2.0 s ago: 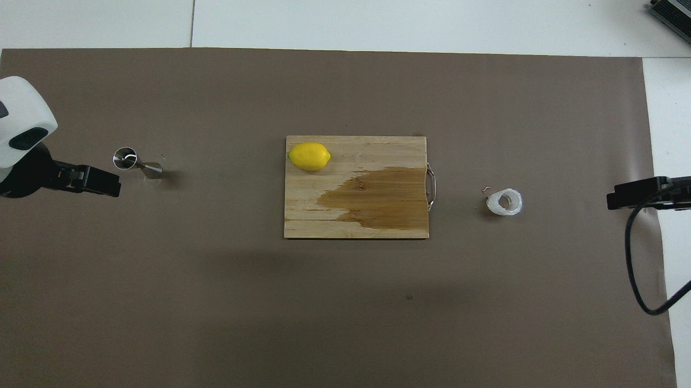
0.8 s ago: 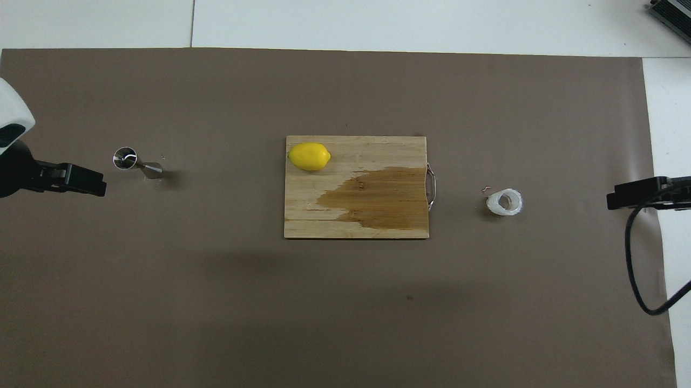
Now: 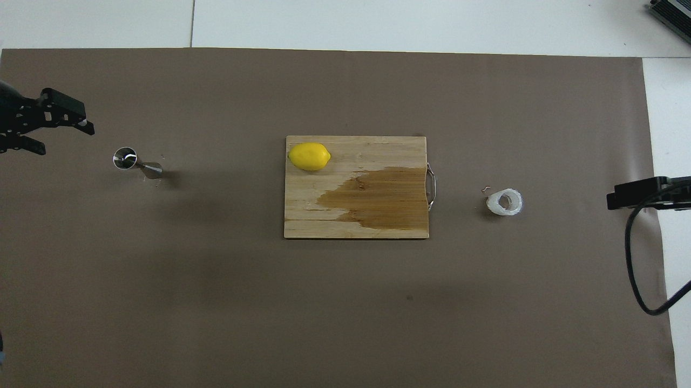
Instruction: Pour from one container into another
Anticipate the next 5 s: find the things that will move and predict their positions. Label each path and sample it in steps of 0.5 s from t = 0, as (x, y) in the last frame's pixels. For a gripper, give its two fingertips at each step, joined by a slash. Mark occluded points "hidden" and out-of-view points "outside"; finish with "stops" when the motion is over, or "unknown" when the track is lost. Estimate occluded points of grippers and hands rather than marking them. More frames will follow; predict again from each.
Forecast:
steel jigger: (137, 164) (137, 164) (137, 164) (137, 164) (137, 164) (137, 164) (137, 164) (137, 164) (137, 164) (138, 157) (177, 141)
robot's left gripper: (88, 121)/(51, 151) (79, 110)/(55, 147) (78, 105)/(64, 145) (96, 128)/(92, 168) (104, 149)/(106, 188) (122, 149)/(128, 186) (134, 148)/(141, 184) (142, 155)/(148, 178) (144, 160)/(146, 168) (144, 153)/(146, 162) (181, 136)/(183, 145)

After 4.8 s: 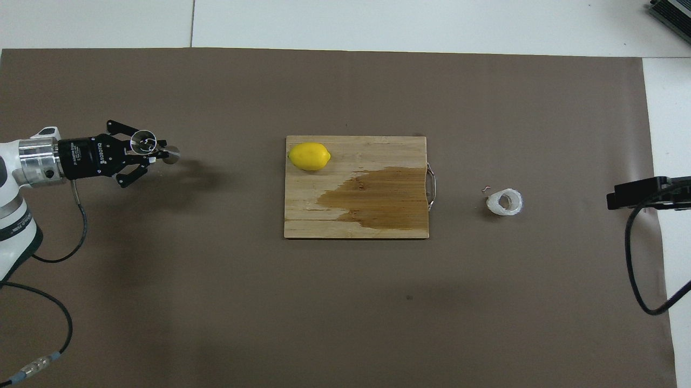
steel jigger: (154, 148) (199, 133) (277, 132) (329, 149) (354, 169) (361, 176) stops
robot's left gripper: (161, 144)/(163, 153) (205, 130)/(206, 140) (281, 125)/(284, 135) (335, 143)/(339, 152) (355, 163)/(360, 171) (361, 171)/(365, 180) (357, 157)/(368, 185) (354, 160)/(362, 199) (343, 181)/(339, 221) (293, 180)/(271, 214) (246, 182)/(207, 203)
robot's right gripper: (677, 202)/(614, 201) (677, 202)/(614, 201) (677, 202)/(614, 201) (677, 202)/(614, 201) (677, 202)/(614, 201) (677, 202)/(614, 201) (677, 202)/(614, 201) (677, 202)/(614, 201) (680, 216)/(617, 215) (687, 212)/(630, 233) (678, 180)/(657, 231)

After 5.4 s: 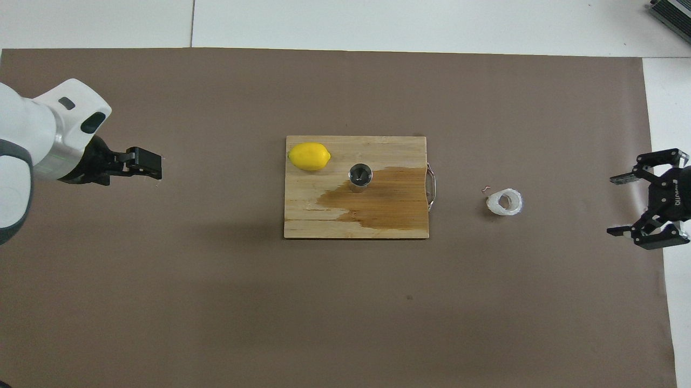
small translucent measuring cup: (504, 203) (504, 203) (504, 203) (504, 203) (504, 203) (502, 202) (485, 188) (439, 170) (402, 164) (392, 167) (387, 169)
robot's left gripper: (163, 175)/(116, 182) (94, 160)/(34, 160) (97, 167)/(34, 165) (94, 179)/(31, 174) (99, 181)/(37, 176) (94, 181)/(33, 176) stops
robot's right gripper: (616, 182)/(613, 230) (550, 178)/(555, 218) (519, 186)/(525, 223) (509, 179)/(512, 216) (497, 187)/(501, 223) (489, 196)/(491, 215) (473, 183)/(474, 201) (426, 159)/(424, 178) (386, 161)/(381, 180) (390, 163)/(384, 182) (389, 169)/(386, 178)

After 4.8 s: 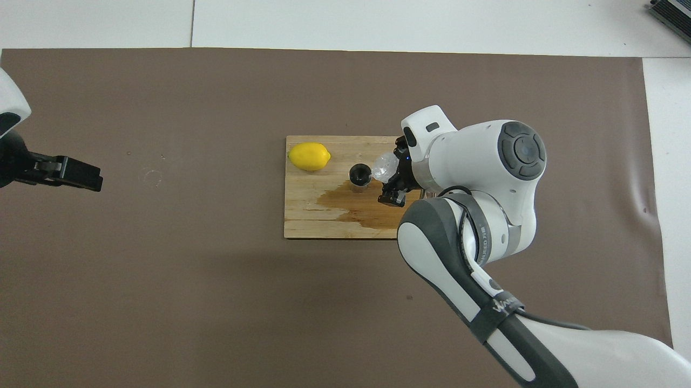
small translucent measuring cup: (387, 168) (386, 170) (380, 172) (376, 174) (376, 174) (378, 174) (378, 173) (377, 171) (374, 169) (376, 165) (410, 159)
robot's right gripper: (386, 167)/(382, 178) (388, 170)/(385, 179) (384, 170)/(381, 179) (380, 171)/(378, 180) (380, 171)/(378, 180) (383, 170)/(381, 179) (383, 169)/(381, 178) (382, 167)/(380, 176) (379, 166)/(376, 175) (374, 163)/(372, 172) (394, 154)/(393, 163)

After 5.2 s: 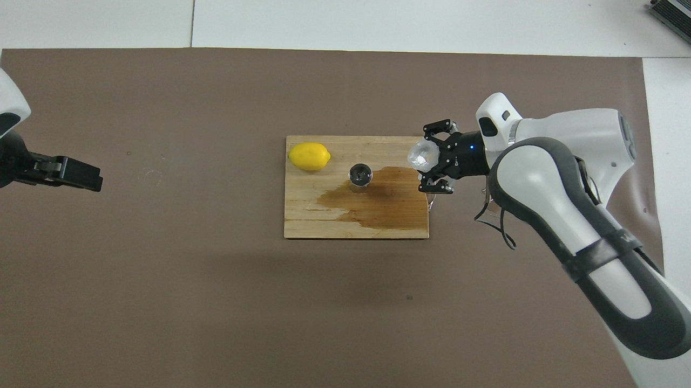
small translucent measuring cup: (423, 156) (473, 171) (499, 194) (507, 200) stops
robot's right gripper: (409, 156)/(408, 165) (453, 169)/(453, 178) (479, 193)/(480, 201) (485, 197)/(486, 205) (490, 196)/(491, 211) (495, 186)/(498, 223) (529, 186)/(533, 224) (562, 192)/(559, 232) (550, 188)/(528, 219) (529, 200)/(490, 215) (584, 201)/(530, 202)

